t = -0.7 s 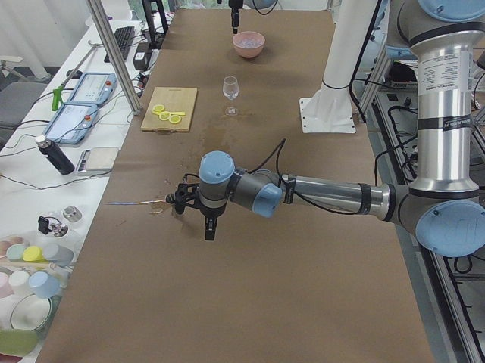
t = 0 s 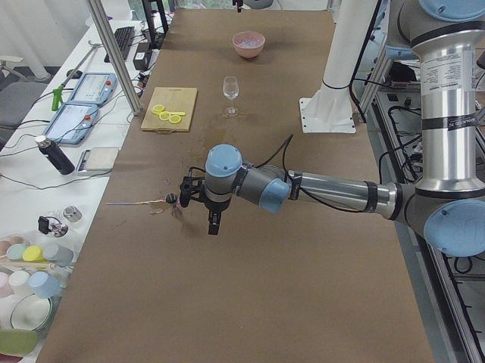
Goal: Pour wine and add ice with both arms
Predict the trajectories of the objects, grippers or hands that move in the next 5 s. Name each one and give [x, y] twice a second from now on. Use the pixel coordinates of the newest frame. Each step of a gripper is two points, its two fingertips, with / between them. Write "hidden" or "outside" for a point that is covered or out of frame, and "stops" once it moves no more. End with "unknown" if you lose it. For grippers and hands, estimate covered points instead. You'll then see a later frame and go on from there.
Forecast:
robot's left gripper: [212, 231]/[215, 206] [219, 236]/[225, 212] [229, 251]/[234, 225] [236, 256]/[239, 230] [236, 254]/[238, 228] [235, 253]/[237, 227] [228, 248]/[231, 222] [225, 246]/[229, 220] [225, 244]/[229, 218] [224, 242]/[228, 217] [222, 242]/[227, 216]

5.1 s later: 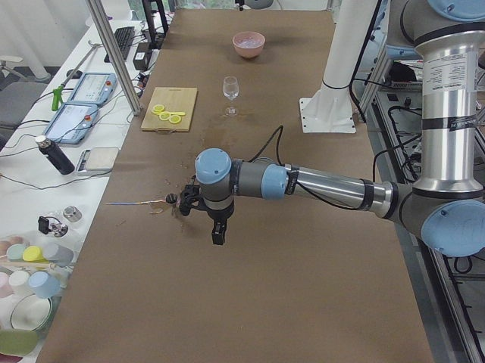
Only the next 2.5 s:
robot's left gripper: [221, 241]/[226, 216] [217, 237]/[223, 212] [214, 234]/[221, 209] stops

